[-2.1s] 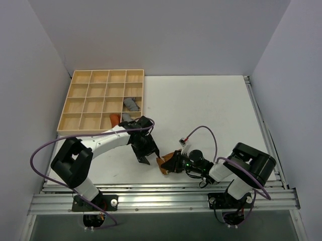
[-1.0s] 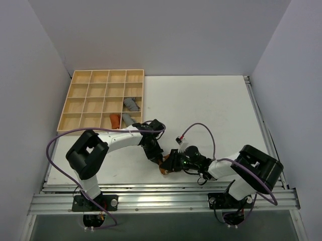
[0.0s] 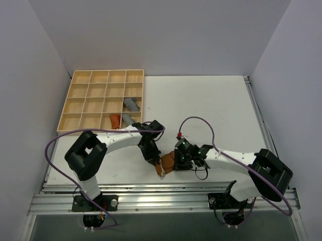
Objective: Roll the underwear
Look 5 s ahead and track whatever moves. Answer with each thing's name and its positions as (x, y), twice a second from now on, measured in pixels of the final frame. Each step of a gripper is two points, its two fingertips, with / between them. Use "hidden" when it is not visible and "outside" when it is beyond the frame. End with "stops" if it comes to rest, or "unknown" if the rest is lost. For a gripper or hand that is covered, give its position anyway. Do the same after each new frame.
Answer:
brown underwear: (167, 163) (161, 161) (160, 162) (162, 160) (162, 160) (163, 162) (164, 161) (165, 160) (166, 160) stops
robot's left gripper: (156, 165)/(158, 165) (153, 164)/(154, 164) (151, 164)/(153, 164) (151, 164)/(153, 164) (145, 166)/(152, 163) (139, 162)/(150, 155) (148, 160)/(159, 153) (152, 162)/(162, 157) (157, 161)/(163, 158) stops
robot's right gripper: (174, 169)/(175, 169) (168, 159)/(172, 158) (156, 163)/(163, 160) (149, 168)/(155, 164) (152, 167)/(153, 167) (161, 164)/(162, 164) (160, 163)/(160, 163) (161, 163)/(161, 163) (162, 165)/(162, 165) (160, 160)/(166, 161) (161, 170)/(170, 168)

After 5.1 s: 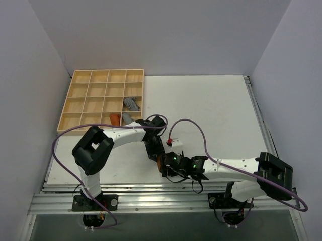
brown underwear: (167, 163) (168, 161) (167, 164) (166, 168) (165, 172) (164, 172) (164, 172) (163, 173) (161, 172) (159, 169) (152, 171)
robot's left gripper: (158, 162)/(164, 160) (157, 163)/(163, 161) (154, 165)/(160, 163) (139, 161)/(146, 156) (145, 166)/(155, 160) (152, 170)/(164, 166) (156, 171)/(162, 169) (153, 170)/(157, 169) (152, 169)/(156, 168) (150, 169)/(154, 168) (135, 160)/(143, 154)
robot's right gripper: (161, 170)/(170, 168) (157, 166)/(165, 162) (156, 166)/(158, 165) (156, 173)/(157, 173) (161, 173)/(162, 173) (159, 173)/(160, 173) (158, 173)/(160, 173) (159, 171)/(166, 170) (153, 172)/(161, 168) (149, 174)/(155, 171) (149, 175)/(151, 175)

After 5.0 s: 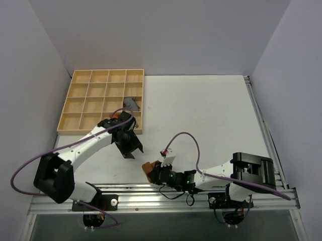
brown underwear: (152, 171) (154, 172) (154, 172) (156, 173) hidden hidden hidden (155, 177) (155, 179) (157, 180) (157, 181)
robot's left gripper: (134, 159)/(143, 153) (141, 165)/(151, 160) (143, 169)/(154, 165) (149, 170)/(153, 169) (150, 171)/(154, 170) (149, 172)/(153, 171) (133, 163)/(142, 158) (141, 170)/(151, 166) (145, 176)/(155, 172) (151, 175)/(156, 174) (151, 175)/(156, 174)
robot's right gripper: (150, 175)/(151, 175) (152, 175)/(154, 175) (152, 174)/(153, 175) (151, 175)/(153, 175) (149, 175)/(157, 172) (147, 177)/(154, 174) (150, 177)/(152, 177) (153, 177)/(154, 177) (151, 178)/(152, 178) (154, 177)/(159, 176) (155, 174)/(165, 173)

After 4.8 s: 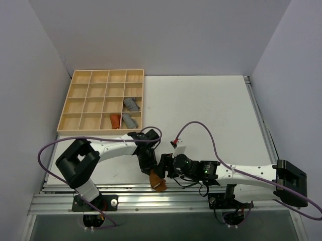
brown underwear: (157, 181) (157, 181) (154, 181) (145, 172) (140, 154) (138, 131) (137, 107) (137, 101) (136, 106) (131, 112) (127, 118)
wooden compartment tray: (104, 101) (104, 101) (104, 101) (104, 101) (104, 101) (104, 101) (104, 101) (104, 101) (107, 106) (112, 113) (117, 120)
robot's left gripper: (151, 175)/(157, 174) (150, 175)/(156, 174) (148, 175)/(154, 174) (141, 168)/(147, 166) (135, 162)/(144, 157) (112, 136)/(121, 128) (88, 127)/(95, 119) (96, 125)/(102, 119) (110, 129)/(111, 128) (120, 144)/(121, 144) (111, 132)/(122, 125)
robot's right gripper: (155, 171)/(164, 169) (154, 178)/(164, 177) (152, 180)/(154, 180) (145, 174)/(147, 174) (144, 180)/(146, 179) (147, 168)/(149, 167) (135, 105)/(137, 105) (137, 101)/(139, 100) (141, 105)/(143, 104) (136, 107)/(138, 106) (128, 120)/(129, 119)

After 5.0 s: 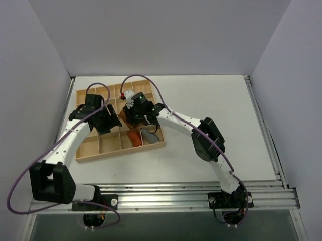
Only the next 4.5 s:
brown underwear: (126, 118) (126, 119) (126, 120) (126, 121) (126, 120) (125, 118) (125, 118) (121, 118) (119, 118) (118, 118)
wooden compartment tray: (117, 120) (117, 120) (117, 120) (117, 120) (117, 119) (116, 116) (116, 115) (112, 115) (110, 115) (109, 114)
robot's left gripper: (110, 132)/(122, 125) (88, 137)/(97, 127) (84, 146)/(92, 135) (82, 147)/(90, 137) (84, 138)/(86, 135) (76, 127)/(83, 119) (85, 120)/(95, 111) (103, 127)/(117, 118) (111, 122)/(125, 114) (125, 118)/(138, 116)
robot's right gripper: (128, 120)/(129, 119) (126, 124)/(127, 122) (126, 124)/(127, 122) (126, 123)/(128, 121) (126, 122)/(131, 118) (129, 114)/(135, 111) (160, 119)/(166, 118) (157, 146)/(163, 145) (154, 147)/(161, 146) (175, 112)/(193, 113)

